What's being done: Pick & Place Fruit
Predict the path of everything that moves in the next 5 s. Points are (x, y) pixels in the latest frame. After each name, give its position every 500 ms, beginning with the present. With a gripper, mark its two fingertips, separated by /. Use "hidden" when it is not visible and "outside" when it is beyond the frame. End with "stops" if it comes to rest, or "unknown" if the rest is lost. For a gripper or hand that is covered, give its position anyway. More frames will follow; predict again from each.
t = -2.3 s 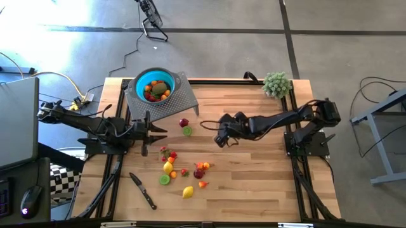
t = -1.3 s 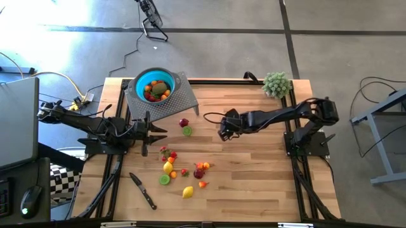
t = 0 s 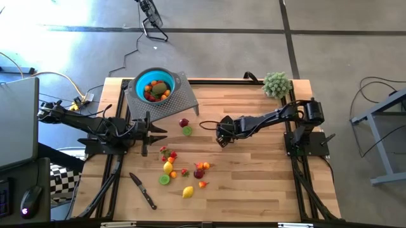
robot's left gripper: (167, 132)/(167, 136) (167, 132)/(167, 136) (167, 132)/(167, 136) (167, 132)/(167, 136) (167, 132)/(167, 136) (167, 132)/(167, 136) (168, 131)/(168, 135) (169, 131)/(169, 136) (174, 129)/(174, 138) (184, 124)/(184, 132) (195, 125)/(195, 134)
robot's right gripper: (225, 134)/(231, 129) (225, 134)/(231, 130) (226, 133)/(229, 130) (221, 134)/(224, 132) (207, 129)/(209, 126) (195, 125)/(197, 121) (191, 125)/(191, 120) (191, 126)/(191, 121) (191, 127)/(191, 122) stops

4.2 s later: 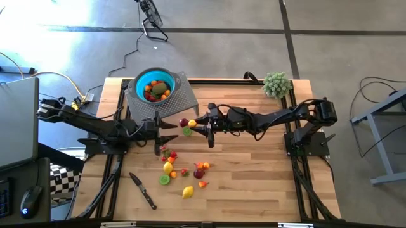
small yellow-orange fruit: (192, 124) (192, 124) (192, 125) (192, 125) (192, 125) (192, 125) (192, 125) (192, 126) (192, 126) (192, 127) (184, 125)
robot's left gripper: (178, 126)/(179, 135) (187, 123)/(187, 131) (198, 127)/(198, 135) (199, 126)/(199, 134) (199, 128)/(199, 134) (199, 129)/(199, 133) (199, 129)/(198, 132) (199, 129)/(198, 132) (198, 130)/(198, 131) (198, 131)/(198, 131) (191, 129)/(191, 129)
robot's right gripper: (191, 127)/(191, 123) (191, 129)/(191, 124) (191, 129)/(191, 124) (191, 129)/(191, 124) (191, 129)/(191, 124) (191, 129)/(191, 124) (191, 129)/(191, 124) (191, 129)/(191, 124) (191, 130)/(191, 124) (191, 132)/(192, 121) (206, 131)/(206, 118)

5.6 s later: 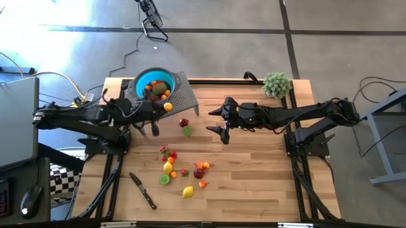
small yellow-orange fruit: (167, 107) (156, 89) (153, 81) hidden hidden (150, 84) stops
robot's left gripper: (173, 107)/(173, 107) (157, 90)/(157, 90) (153, 85)/(153, 85) (152, 83)/(153, 84) (153, 81)/(155, 82) (161, 90)/(161, 90) (167, 103)/(167, 103) (173, 121)/(173, 121) (165, 135)/(165, 135) (162, 149)/(162, 149) (160, 158)/(159, 158)

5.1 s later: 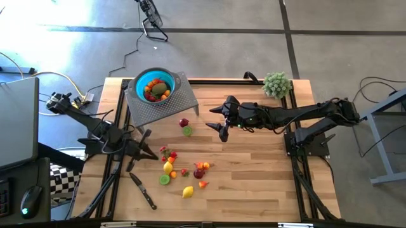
robot's left gripper: (158, 159)/(158, 159) (152, 155)/(152, 156) (151, 154)/(151, 155) stops
robot's right gripper: (206, 123)/(210, 111) (207, 124)/(211, 112) (207, 124)/(210, 112) (209, 144)/(210, 132) (208, 154)/(209, 141) (201, 164)/(200, 152) (206, 172)/(205, 159) (206, 172)/(205, 160) stops

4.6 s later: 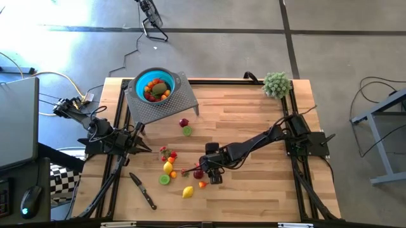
robot's left gripper: (152, 151)/(152, 152) (152, 151)/(152, 152) (152, 151)/(152, 152) (153, 148)/(153, 149) (154, 135)/(154, 135) (155, 124)/(155, 124) (155, 127)/(155, 127) (157, 123)/(158, 131) (163, 122)/(164, 134) (173, 117)/(177, 128) (184, 114)/(189, 125)
robot's right gripper: (207, 172)/(205, 162) (207, 170)/(206, 163) (207, 169)/(206, 164) (208, 160)/(208, 155) (200, 136)/(201, 130) (190, 115)/(192, 109) (186, 118)/(187, 112) stops

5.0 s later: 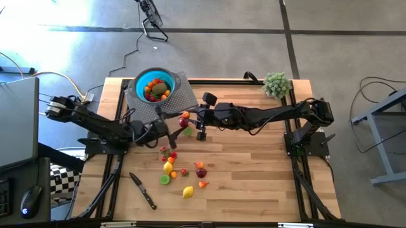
small orange-red fruit: (186, 115) (187, 116) (187, 115) (187, 116) (187, 116) (187, 116) (187, 116) (187, 116) (186, 115) (183, 112) (160, 91)
robot's left gripper: (184, 114)/(189, 125) (178, 113)/(183, 125) (177, 115)/(181, 124) (180, 114)/(184, 123) (180, 114)/(184, 122) (181, 116)/(184, 124) (181, 116)/(184, 124) (182, 119)/(183, 120) (182, 119)/(182, 119) (181, 116)/(181, 116) (157, 94)/(157, 94)
robot's right gripper: (186, 118)/(187, 112) (187, 118)/(188, 112) (187, 117)/(188, 111) (186, 118)/(188, 112) (186, 118)/(188, 112) (187, 118)/(188, 112) (187, 118)/(188, 112) (187, 118)/(188, 113) (187, 119)/(188, 112) (193, 121)/(197, 107) (198, 122)/(202, 110)

